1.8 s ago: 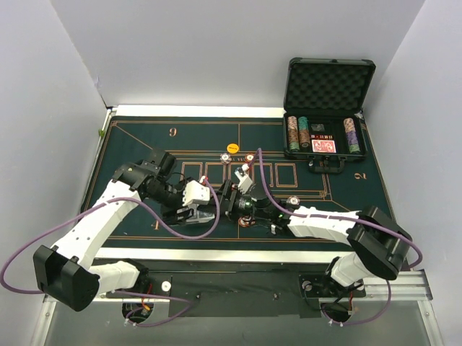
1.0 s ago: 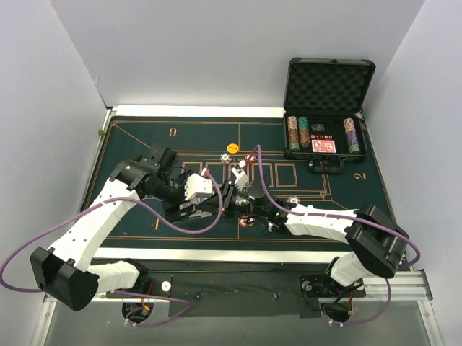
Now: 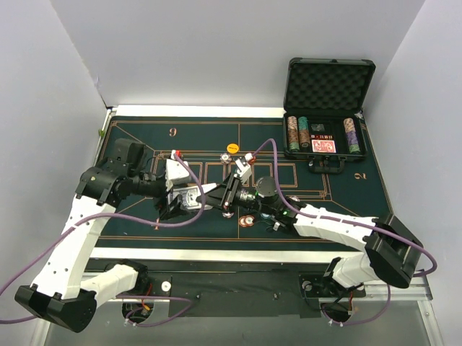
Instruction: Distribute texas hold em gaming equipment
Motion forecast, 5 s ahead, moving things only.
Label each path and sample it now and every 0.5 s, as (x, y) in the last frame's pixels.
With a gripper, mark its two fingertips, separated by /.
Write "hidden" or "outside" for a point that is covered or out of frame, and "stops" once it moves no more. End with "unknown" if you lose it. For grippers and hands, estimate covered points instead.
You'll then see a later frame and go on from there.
deck of blue-backed cards: (188, 197) (186, 205) (186, 206) stops
blue-backed playing card: (201, 196) (198, 200) (195, 202) (195, 203) (194, 208) (193, 209) (193, 208) (201, 206) (210, 204) (221, 193) (218, 170)
left gripper: (186, 198)/(186, 205) (183, 205)/(183, 210) (183, 206)/(183, 212) (183, 206)/(183, 211) (182, 208)/(182, 213) stops
right gripper: (198, 198)/(200, 202) (197, 201)/(199, 205) (192, 203)/(195, 206) (190, 203)/(197, 207) (189, 201)/(201, 209) (195, 203)/(201, 209) (196, 207)/(198, 210) (204, 206)/(205, 208) (214, 205)/(215, 207) (224, 193)/(226, 195) (222, 170)/(224, 172)

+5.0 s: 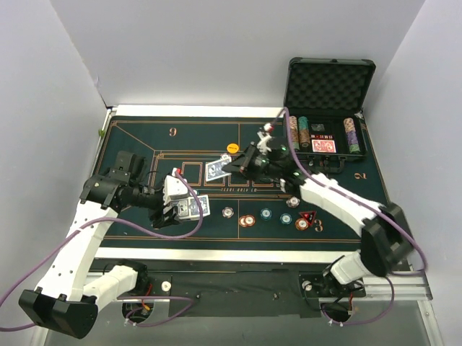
blue-backed playing card: (218, 169) (176, 171) (173, 176) stops
right gripper: (222, 168)/(224, 170) (179, 169)/(181, 172) (179, 172)/(181, 174) (182, 173)/(192, 180) (192, 158)/(208, 170) (208, 165)/(225, 178) (194, 189)/(207, 197) (191, 205)/(197, 208) (200, 204)/(203, 206) (203, 201)/(208, 205) (200, 200)/(207, 205)

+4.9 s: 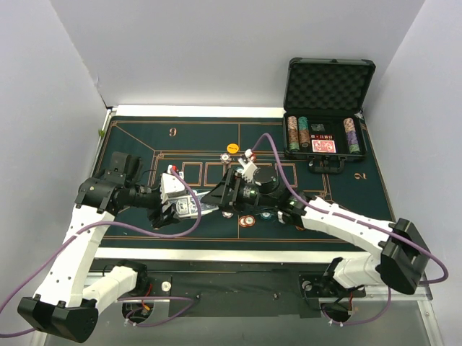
blue-backed playing card: (202, 203) (204, 203) (211, 200) (226, 192) (233, 165) (234, 146) stops
right gripper: (201, 200)/(208, 205) (199, 202)/(201, 205) (210, 200)/(211, 202) (226, 191)/(228, 193) (231, 164)/(233, 166) (233, 145)/(235, 147) (234, 141)/(237, 143) (244, 143)/(255, 148) (235, 146)/(251, 156) (208, 180)/(223, 186) (193, 201)/(202, 205)

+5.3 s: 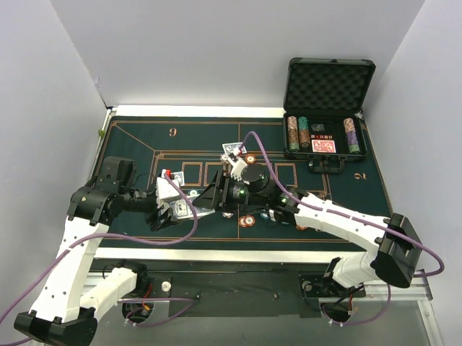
blue-backed playing card: (199, 205) (209, 203) (227, 195) (266, 185) (273, 191) (270, 190) (272, 194) (271, 195) (271, 195) hidden hidden
right gripper: (192, 203)/(196, 206) (206, 200)/(208, 202) (226, 192)/(228, 194) (265, 183)/(266, 185) (271, 189)/(274, 191) (269, 187)/(275, 190) (268, 183)/(281, 189) (260, 164)/(277, 176) (210, 187)/(227, 193) (198, 197)/(208, 201) (199, 200)/(203, 203)

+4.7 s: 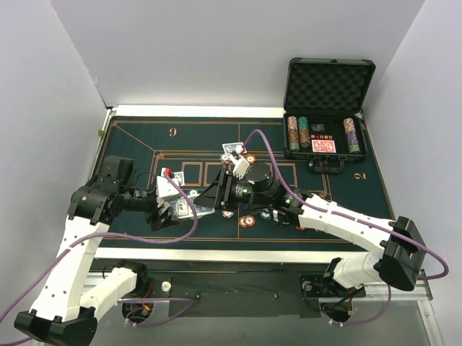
blue-backed playing card: (199, 205) (205, 202) (214, 198) (214, 198) (213, 198) (212, 198) (215, 196) (220, 193) (221, 191) (226, 185) (225, 170)
right gripper: (193, 200)/(201, 205) (203, 200)/(205, 202) (215, 197)/(216, 199) (215, 197)/(216, 199) (214, 197)/(216, 199) (212, 197)/(215, 200) (209, 199)/(213, 202) (214, 200)/(216, 202) (222, 195)/(224, 197) (229, 187)/(231, 190) (232, 167)/(234, 169)

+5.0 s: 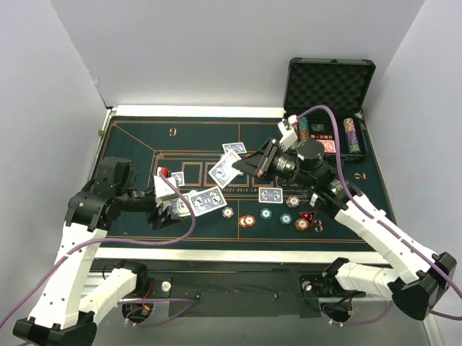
blue-backed playing card: (225, 169) (206, 157) (176, 173) (177, 177) stops
blue-backed playing card: (209, 200) (209, 200) (208, 200) (208, 200) (208, 200) (208, 200) (209, 201) (210, 201) (215, 199) (230, 179) (235, 144)
right gripper: (232, 165)/(234, 167) (211, 152)/(212, 154) (178, 168)/(179, 170) (179, 169)/(196, 179) (197, 134)/(210, 151) (219, 159)/(234, 175) (217, 176)/(227, 187) (213, 193)/(219, 198) (220, 192)/(221, 194) (235, 172)/(237, 174) (239, 138)/(240, 140)

